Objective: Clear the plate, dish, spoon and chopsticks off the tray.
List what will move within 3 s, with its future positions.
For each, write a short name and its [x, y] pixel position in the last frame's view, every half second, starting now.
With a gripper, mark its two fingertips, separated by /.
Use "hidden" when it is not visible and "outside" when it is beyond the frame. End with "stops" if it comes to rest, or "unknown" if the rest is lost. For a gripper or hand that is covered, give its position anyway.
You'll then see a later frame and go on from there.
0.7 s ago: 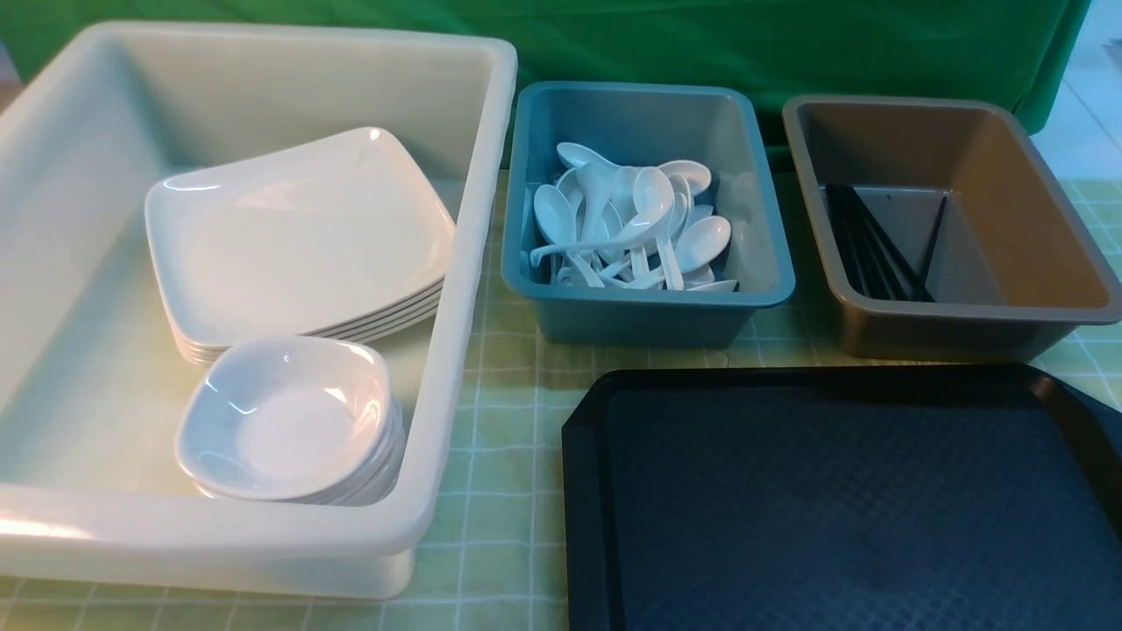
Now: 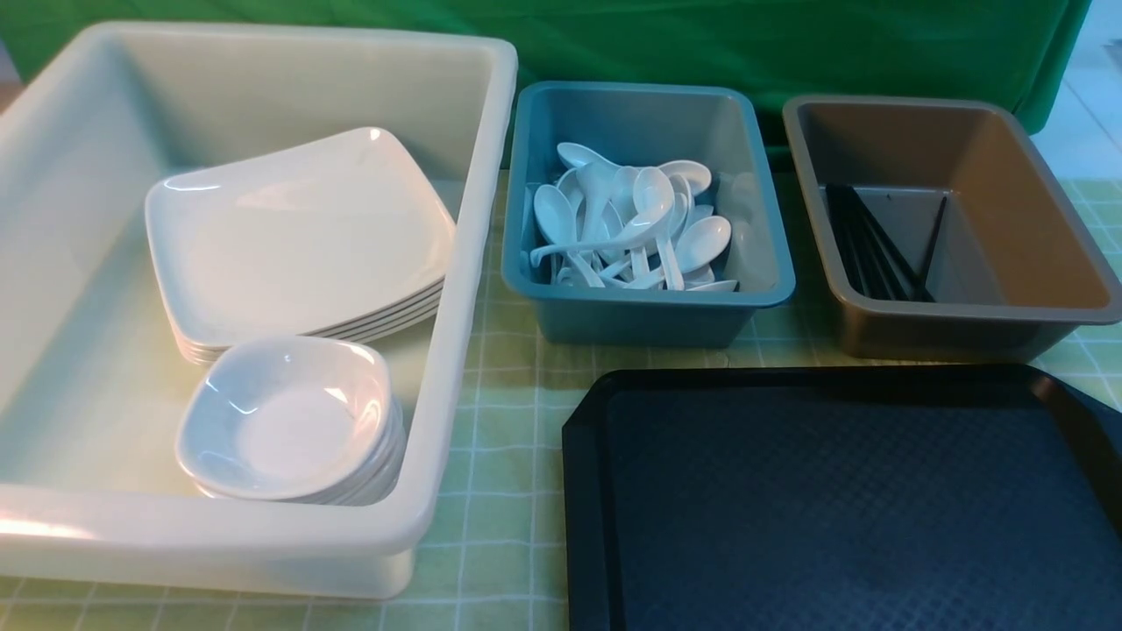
robot's left gripper: outside outside outside outside [36, 571]/[36, 571] [12, 569]/[12, 569] [11, 569]/[12, 569]

